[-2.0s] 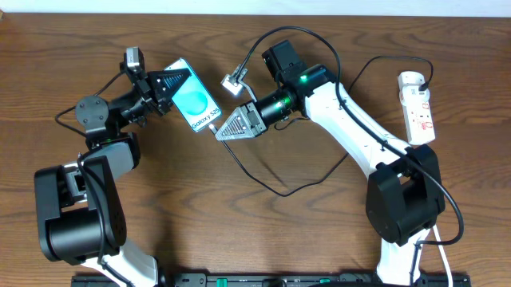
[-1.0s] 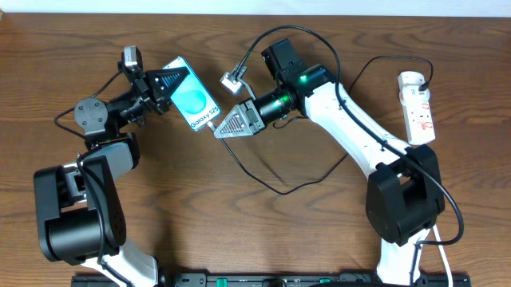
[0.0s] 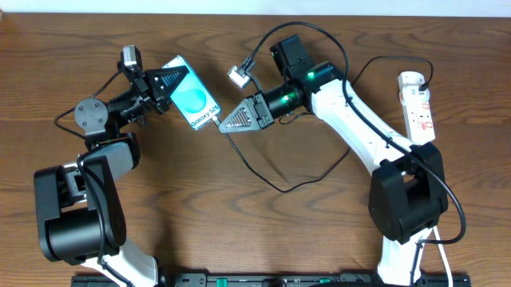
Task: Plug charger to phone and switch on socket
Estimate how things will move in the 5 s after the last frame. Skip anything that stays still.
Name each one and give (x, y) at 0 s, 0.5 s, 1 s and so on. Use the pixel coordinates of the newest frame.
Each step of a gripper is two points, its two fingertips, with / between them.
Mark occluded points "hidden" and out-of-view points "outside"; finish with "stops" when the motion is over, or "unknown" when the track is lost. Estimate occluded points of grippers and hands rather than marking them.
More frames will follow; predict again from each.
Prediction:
robot's right gripper: (221, 129)/(221, 129) (222, 137)/(222, 137) (220, 136)/(220, 136) (216, 140)/(216, 140) stops

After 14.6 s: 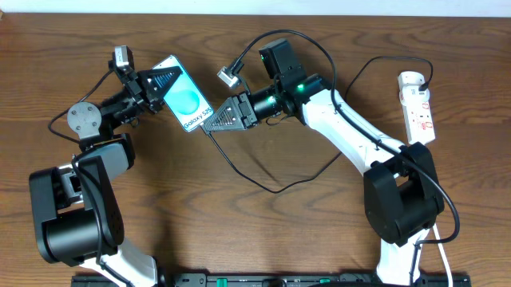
blue Galaxy smartphone: (182, 93) (181, 96) (182, 101) (189, 108) (204, 124) (218, 139) (217, 143) (213, 146) (210, 148) stops
black charger cable: (340, 155) (341, 151) (341, 149) (342, 148) (354, 153) (366, 157) (369, 159) stops
robot's left gripper: (181, 73)/(180, 73) (178, 77)/(177, 76) (179, 80)/(179, 80) (189, 90)/(189, 90) (207, 110)/(207, 109) (220, 123)/(220, 123) (217, 131)/(217, 130) (210, 132)/(211, 131) (206, 135)/(206, 134) (204, 139)/(205, 138) (204, 139)/(205, 138)
robot's right gripper: (208, 127)/(212, 127) (218, 114)/(227, 117) (247, 120)/(269, 128) (266, 120)/(296, 122) (272, 121)/(305, 122) (276, 123)/(310, 123) stops

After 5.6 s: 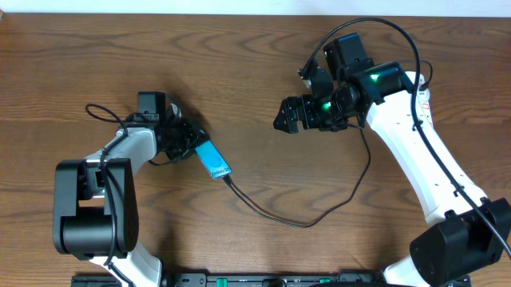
blue Galaxy smartphone: (210, 154) (213, 153) (215, 156) (216, 159) (216, 160) (216, 160) (216, 161) (216, 162) stops
robot's left gripper: (202, 143)/(207, 138) (202, 145)/(208, 139) (202, 151)/(209, 144) (203, 155)/(209, 148) (202, 158)/(209, 150) (200, 159)/(210, 148) (199, 160)/(212, 147) (199, 164)/(212, 150) (199, 167)/(212, 152) (198, 171)/(214, 153) (195, 171)/(213, 151)

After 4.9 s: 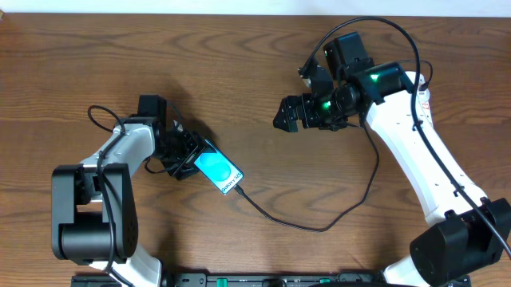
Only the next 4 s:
robot's left gripper: (197, 171)/(214, 152) (173, 156)/(200, 132) (163, 145)/(192, 122) (163, 145)/(192, 122) (163, 145)/(191, 122) (161, 145)/(190, 122) (160, 145)/(189, 122) stops
robot's right gripper: (275, 123)/(309, 122) (278, 124)/(313, 123) (333, 115)/(370, 124) (407, 90)/(439, 114) (435, 87)/(447, 112) (444, 73)/(458, 98) (447, 71)/(461, 97) (441, 80)/(455, 104) (434, 86)/(448, 109)

